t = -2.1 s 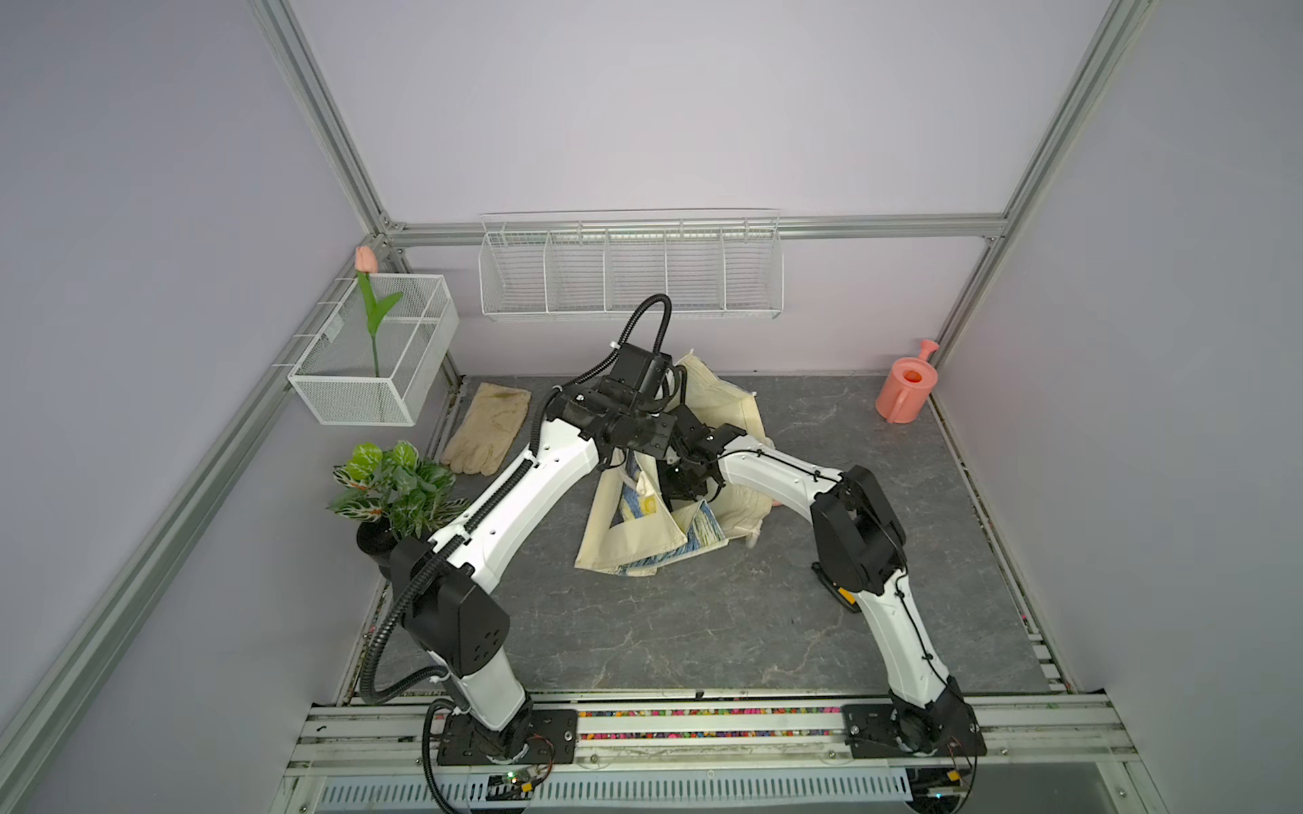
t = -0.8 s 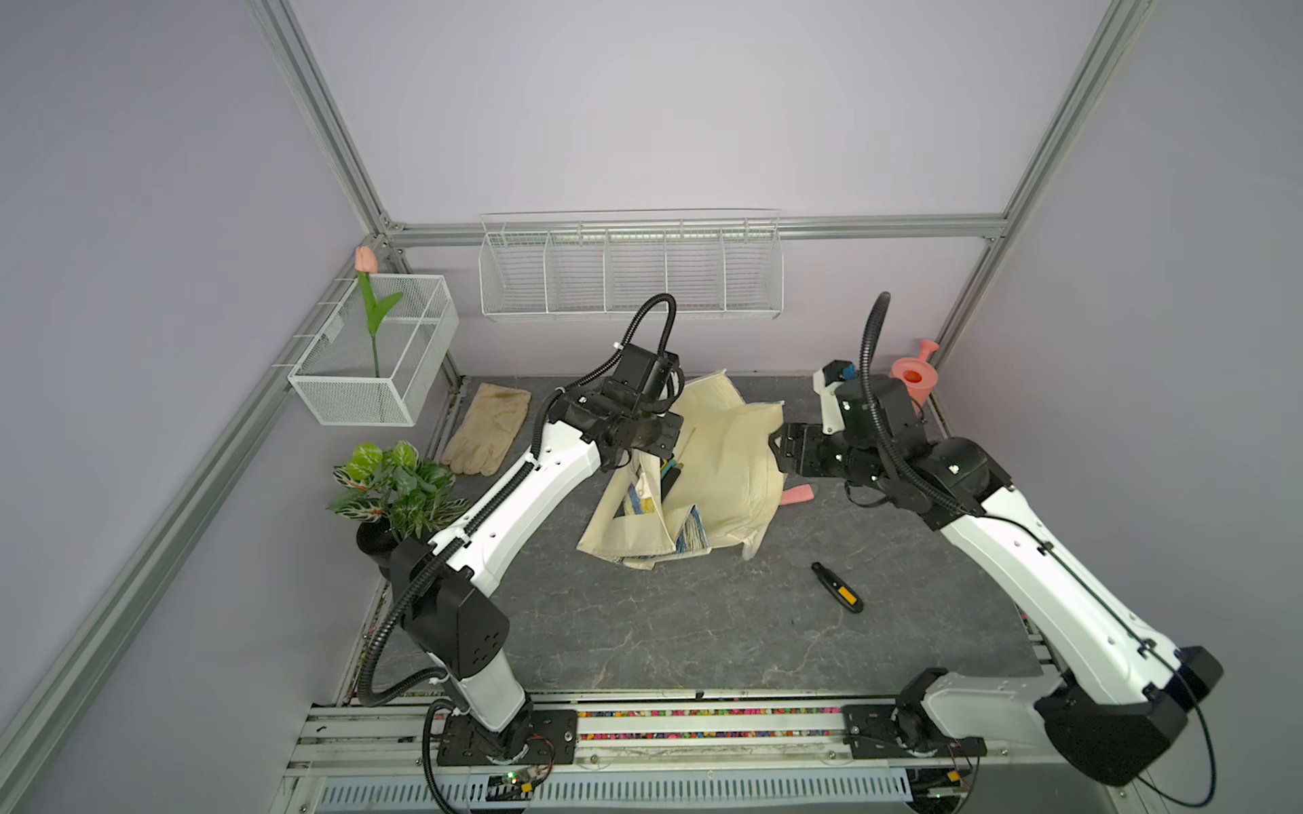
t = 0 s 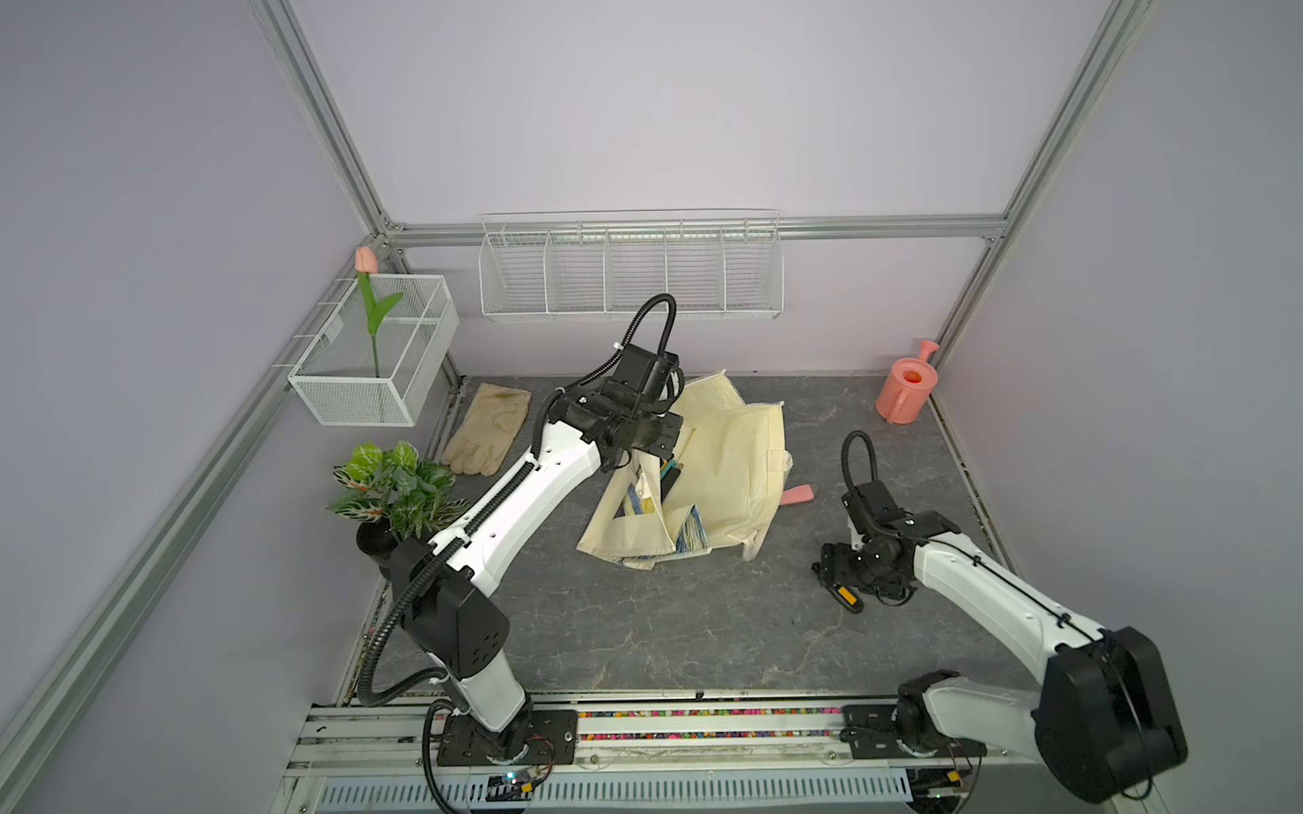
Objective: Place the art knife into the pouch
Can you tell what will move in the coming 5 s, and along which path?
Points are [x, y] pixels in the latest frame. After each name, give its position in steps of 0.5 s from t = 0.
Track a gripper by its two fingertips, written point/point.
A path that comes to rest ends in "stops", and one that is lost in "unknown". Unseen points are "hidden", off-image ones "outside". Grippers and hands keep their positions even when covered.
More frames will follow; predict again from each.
black and yellow art knife: [837, 586] [837, 590] [830, 592] [822, 584] [807, 550] [810, 555] [807, 554] [818, 508] [782, 475] [714, 467] [681, 482]
robot's right gripper: [822, 577]/[870, 586] [814, 583]/[852, 591] [819, 587]/[839, 592] [813, 580]/[829, 583] [796, 545]/[821, 549] [799, 560]/[825, 564] [798, 560]/[815, 562] [809, 513]/[827, 516] [776, 479]/[793, 480] [704, 475]/[720, 476] [667, 495]/[682, 495]

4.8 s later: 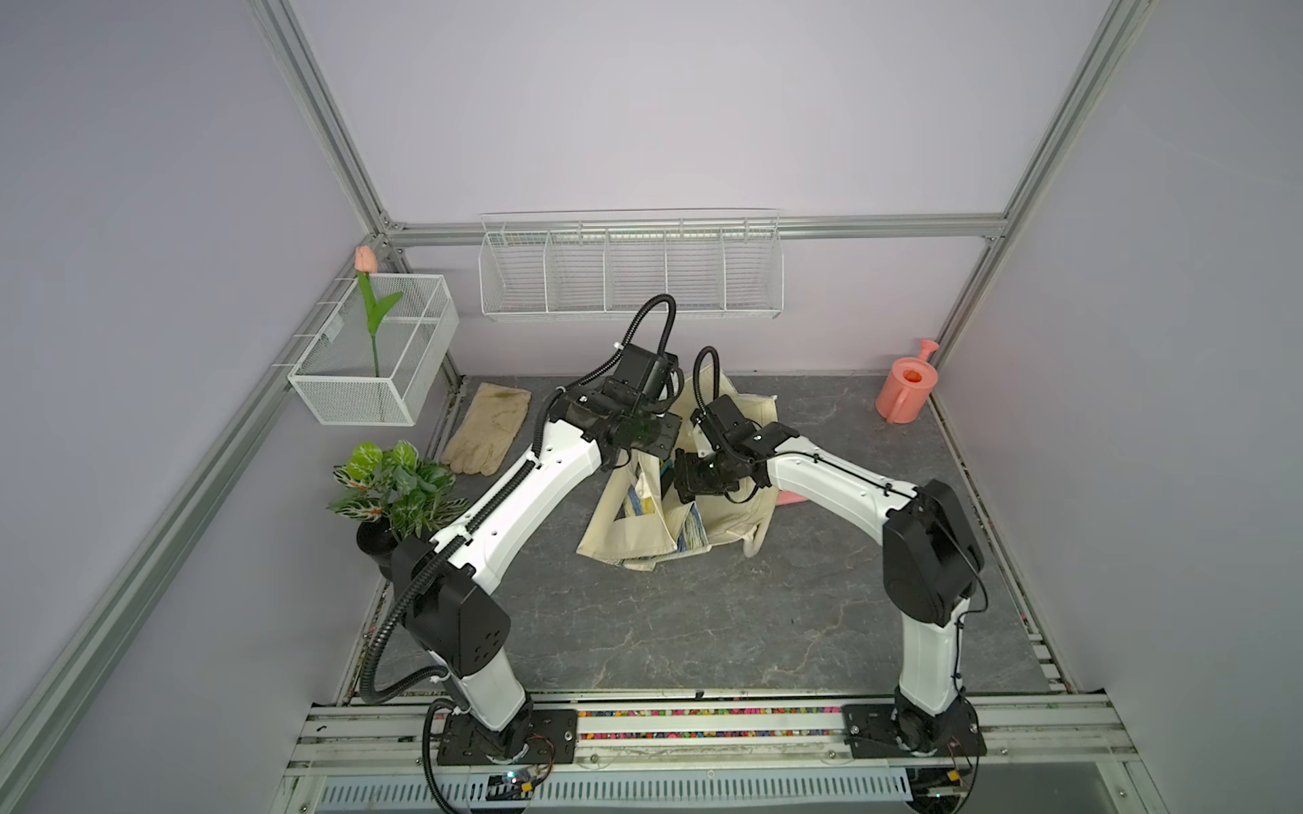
robot's right gripper: [676, 485]/[691, 485] [653, 504]/[667, 504] [642, 508]/[667, 508] [642, 502]/[679, 500] [675, 495]/[717, 491] [721, 456]/[768, 454] [804, 468]/[851, 481] [791, 477]/[831, 491] [779, 483]/[818, 496] [774, 487]/[808, 497] [782, 490]/[800, 495]

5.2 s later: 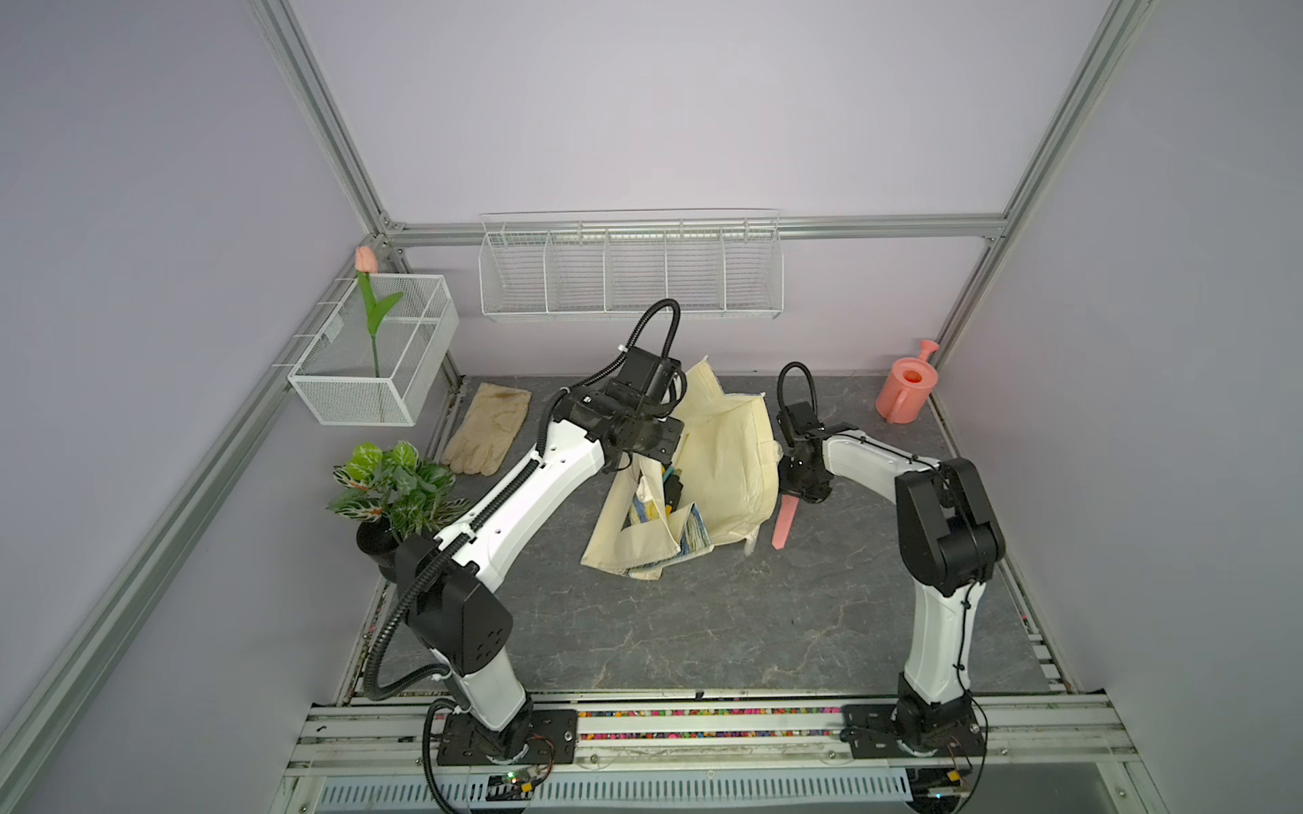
pink art knife: [786, 519] [804, 521] [806, 525] [813, 527] [821, 511] [798, 483] [751, 484] [711, 488] [691, 493] [679, 501] [674, 506]
robot's right gripper: [783, 490]/[799, 494] [801, 492]/[817, 496] [802, 498]/[828, 504] [807, 501]/[824, 505] [812, 490]/[829, 495] [800, 430]/[818, 434] [737, 434]/[755, 435] [696, 444]/[713, 443] [666, 467]/[682, 466] [657, 473]/[674, 472] [653, 493]/[671, 494]

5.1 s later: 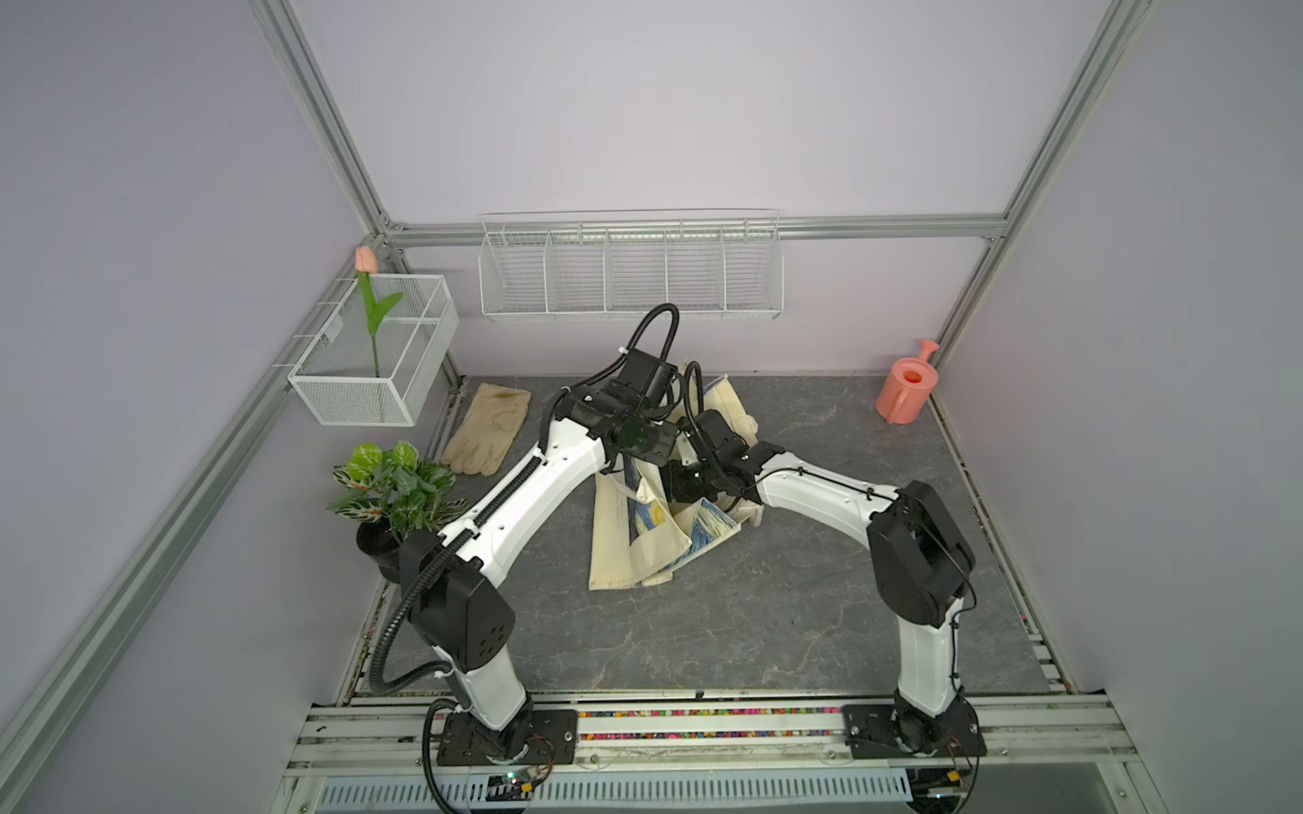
cream tote pouch with blue print: [674, 484] [674, 482] [676, 481] [676, 480] [700, 470] [726, 455] [730, 444] [719, 472] [714, 472] [709, 470] [704, 470]
pink art knife: [674, 507] [668, 501] [666, 501] [666, 501] [690, 500] [715, 499] hidden hidden hidden hidden hidden
robot's left gripper: [656, 442]/[657, 443] [656, 442]/[657, 442] [657, 443]/[658, 443] [657, 443]/[658, 443] [661, 442]/[663, 442] [691, 427]/[692, 427] [705, 416]/[706, 416] [710, 435]/[711, 435] [704, 416]/[729, 420] [681, 403]/[710, 407] [628, 423]/[661, 426]
robot's right gripper: [648, 489]/[670, 491] [665, 452]/[702, 455] [746, 443]/[786, 451] [745, 462]/[779, 470] [753, 466]/[755, 467] [764, 418]/[766, 419] [765, 407]/[768, 407] [736, 428]/[744, 430] [730, 439]/[758, 440] [740, 463]/[778, 458] [730, 501]/[772, 488]

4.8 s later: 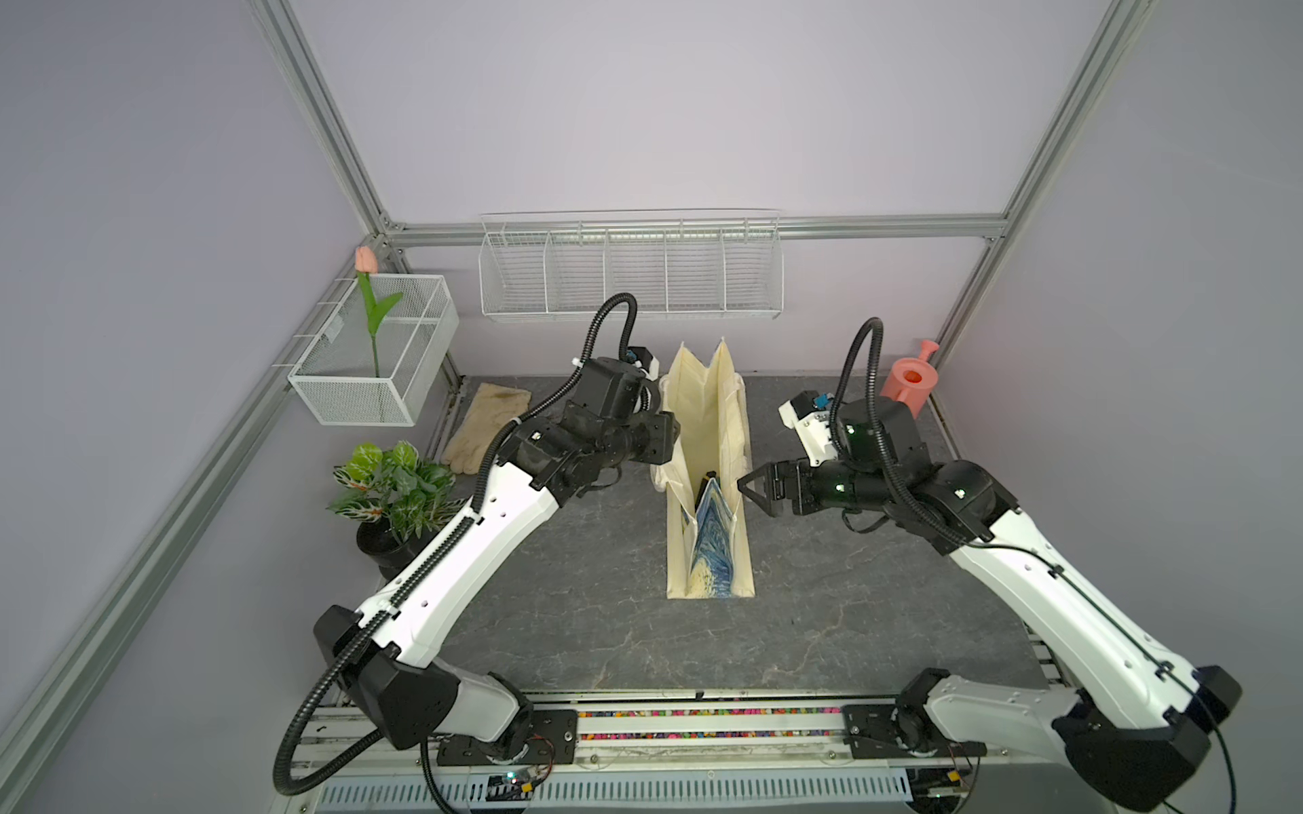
robot's left gripper: [648, 426]/[678, 429] [621, 456]/[654, 458] [562, 490]/[606, 487] [517, 513]/[577, 502] [495, 520]/[552, 505] [457, 539]/[512, 515] [467, 530]/[520, 510] [489, 498]/[540, 486] [491, 483]/[541, 473] stops
robot's right gripper: [739, 485]/[780, 476] [713, 529]/[755, 509] [748, 540]/[796, 523] [829, 521]/[881, 522] [887, 512]/[939, 526] [874, 492]/[922, 501] [871, 481]/[919, 490] [859, 481]/[907, 486] stops

